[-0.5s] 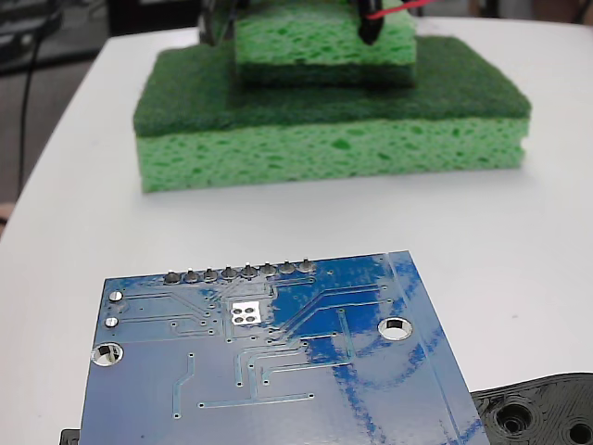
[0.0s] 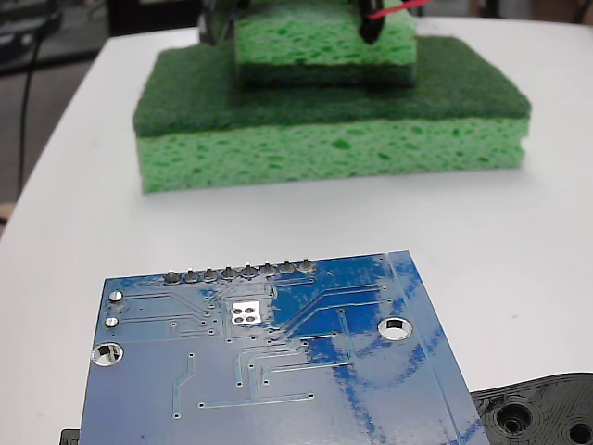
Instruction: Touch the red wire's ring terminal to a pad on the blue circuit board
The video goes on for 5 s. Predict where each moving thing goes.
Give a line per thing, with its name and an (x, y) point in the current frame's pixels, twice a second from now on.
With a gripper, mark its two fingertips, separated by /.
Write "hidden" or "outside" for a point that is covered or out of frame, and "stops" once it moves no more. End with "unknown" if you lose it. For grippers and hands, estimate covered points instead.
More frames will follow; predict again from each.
red wire with ring terminal: (410, 5) (341, 12) (272, 19) (204, 27) (188, 87) (225, 172) (246, 213) (249, 228) (251, 244) (254, 256) hidden
robot gripper: (212, 43)/(369, 43) outside outside outside (32, 35)/(204, 57) (53, 83)/(232, 121) (58, 105)/(248, 153) (63, 113)/(250, 166) (68, 121)/(252, 179) (72, 127)/(254, 189) outside

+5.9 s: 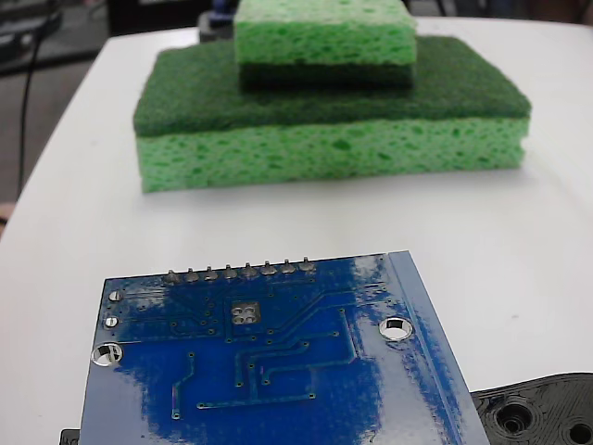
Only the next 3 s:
robot gripper: outside outside outside (230, 45)/(386, 37) (221, 44)/(377, 42) (215, 43)/(370, 45) (217, 42)/(372, 45)

